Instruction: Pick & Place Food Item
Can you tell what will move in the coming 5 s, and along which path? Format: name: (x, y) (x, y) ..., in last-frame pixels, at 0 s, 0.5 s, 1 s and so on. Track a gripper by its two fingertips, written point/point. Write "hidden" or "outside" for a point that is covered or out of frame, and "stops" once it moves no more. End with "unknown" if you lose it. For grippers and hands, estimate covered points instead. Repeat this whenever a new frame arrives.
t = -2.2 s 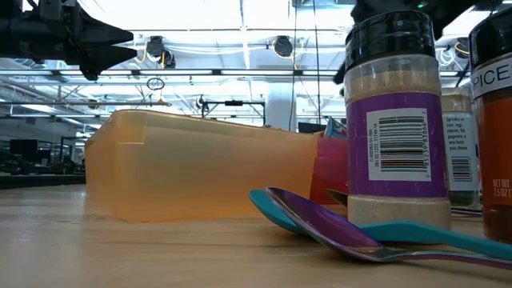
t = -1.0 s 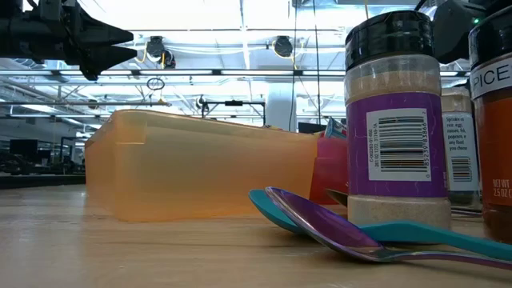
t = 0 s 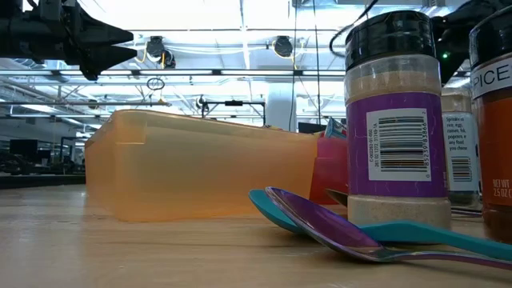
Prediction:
orange snack packet: hidden hidden hidden hidden hidden hidden hidden hidden (328, 99) (296, 110) (291, 131)
robot's right gripper: (373, 153)/(379, 155) (430, 178)/(430, 178) (414, 162)/(415, 162) (389, 155)/(401, 153) (394, 167)/(409, 166) (398, 175)/(409, 174) (393, 171)/(393, 171) (366, 141)/(366, 141) (331, 89)/(331, 89) (303, 101)/(303, 101) (304, 129)/(304, 129)

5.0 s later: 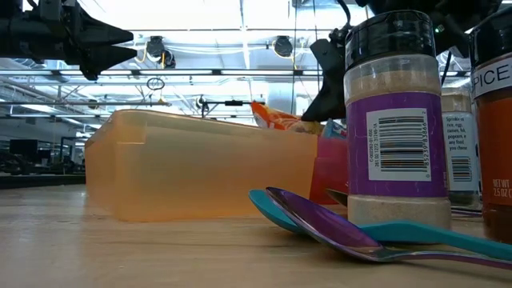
robot's right gripper: (304, 129)/(304, 129) (303, 132)/(309, 136) (309, 83)/(319, 94) (340, 47)/(335, 66) outside/(312, 14) outside/(346, 3) outside outside outside outside outside

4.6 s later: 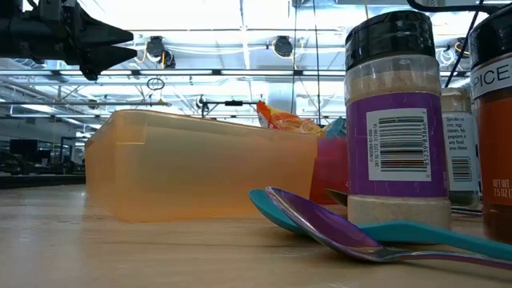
green-labelled spice jar: hidden hidden hidden (326, 8) (282, 0) (266, 10) (264, 21) (259, 49) (288, 128) hidden hidden
robot's left gripper: (138, 53)/(135, 38) (138, 53)/(135, 38) (138, 53)/(135, 38) (138, 53)/(135, 37) (138, 50)/(135, 29) (156, 57)/(151, 33) (201, 56)/(192, 46) (234, 47)/(224, 24) (242, 72)/(236, 62) (243, 72)/(239, 65) (244, 71)/(240, 64)
robot's right gripper: outside outside (434, 44)/(438, 54) outside/(351, 3) outside (291, 4)/(287, 19) (295, 14)/(290, 29) (286, 41)/(283, 53) (277, 39)/(276, 46) (280, 45)/(278, 51) (280, 136)/(285, 138)

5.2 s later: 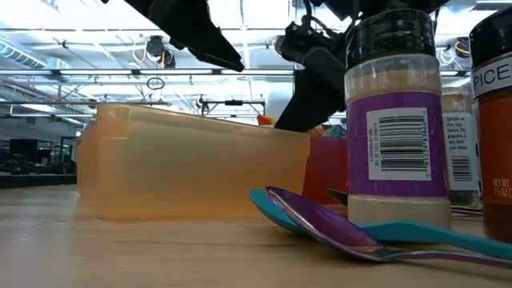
orange snack packet: (292, 139) (292, 139) (290, 140) (281, 142) (273, 142) (260, 143) (252, 143) stops
translucent orange bin: (191, 164) (190, 166) (190, 166) (184, 166) (179, 166) (164, 166) (152, 166) stops
translucent pink bin: (318, 170) (318, 170) (317, 170) (312, 170) (309, 170) (302, 170) (299, 170) stops
blue snack packet: (341, 151) (341, 151) (340, 152) (338, 154) (335, 153) (328, 155) (327, 157) (331, 159) stops
robot's right gripper: (275, 152)/(283, 151) (283, 147)/(288, 150) (267, 140)/(272, 142) (264, 181)/(272, 182) (281, 203)/(287, 200) (295, 224)/(299, 222) (286, 193)/(286, 193) (287, 74)/(287, 89) (327, 172)/(325, 174) (305, 167)/(311, 175) (301, 197)/(307, 198)

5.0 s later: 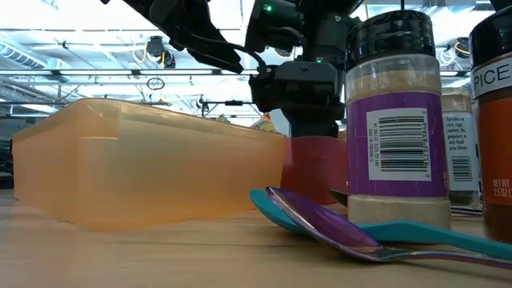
translucent orange bin: (148, 166) (148, 166) (148, 166) (146, 165) (134, 163) (117, 163) (110, 163) (106, 163) stops
translucent pink bin: (298, 170) (298, 170) (298, 170) (296, 170) (292, 169) (289, 169) (286, 169) stops
blue snack packet: (333, 158) (333, 158) (331, 158) (330, 157) (327, 156) (324, 155) (320, 155) stops
robot's left gripper: (244, 70)/(241, 62) (244, 70)/(241, 62) (244, 70)/(241, 62) (245, 69)/(242, 61) (245, 70)/(242, 61) (244, 69)/(241, 61) (247, 65)/(245, 56) (248, 60)/(246, 50) (244, 63)/(242, 53) (220, 31)/(207, 11) outside
robot's right gripper: (301, 197)/(307, 198) (297, 194)/(297, 194) (274, 156)/(281, 163) (276, 200)/(283, 200) (261, 184)/(262, 185) (246, 171)/(249, 173) (232, 136)/(235, 138) (223, 123)/(224, 124) (219, 143)/(226, 147) (225, 146)/(230, 153) (215, 171)/(226, 172)

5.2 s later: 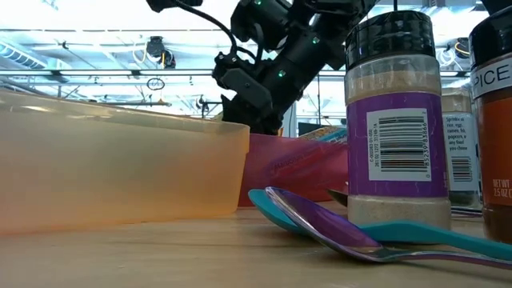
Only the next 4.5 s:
orange snack packet: (243, 144) (235, 144) (229, 144) (228, 144) (239, 144) (239, 144) (235, 144) stops
green-labelled spice jar: hidden hidden hidden hidden (250, 103) hidden hidden hidden (309, 64) (293, 46)
translucent pink bin: (284, 169) (276, 169) (271, 170) (274, 169) stops
blue snack packet: (318, 154) (315, 155) (313, 155) (319, 156) (328, 159) (329, 159) (319, 154) stops
robot's left gripper: (204, 4)/outside (207, 9)/outside (207, 9)/outside (207, 8)/outside (207, 8)/outside (206, 10)/outside (206, 12)/outside (204, 21)/outside (251, 16)/outside (271, 39)/(267, 13)
robot's right gripper: (227, 183)/(237, 182) (261, 214)/(270, 210) (274, 241)/(280, 234) (257, 192)/(264, 192) (255, 103)/(260, 113) (327, 135)/(333, 131) (330, 159)/(336, 161) (334, 124)/(340, 128) (316, 59)/(314, 70) (300, 48)/(298, 59)

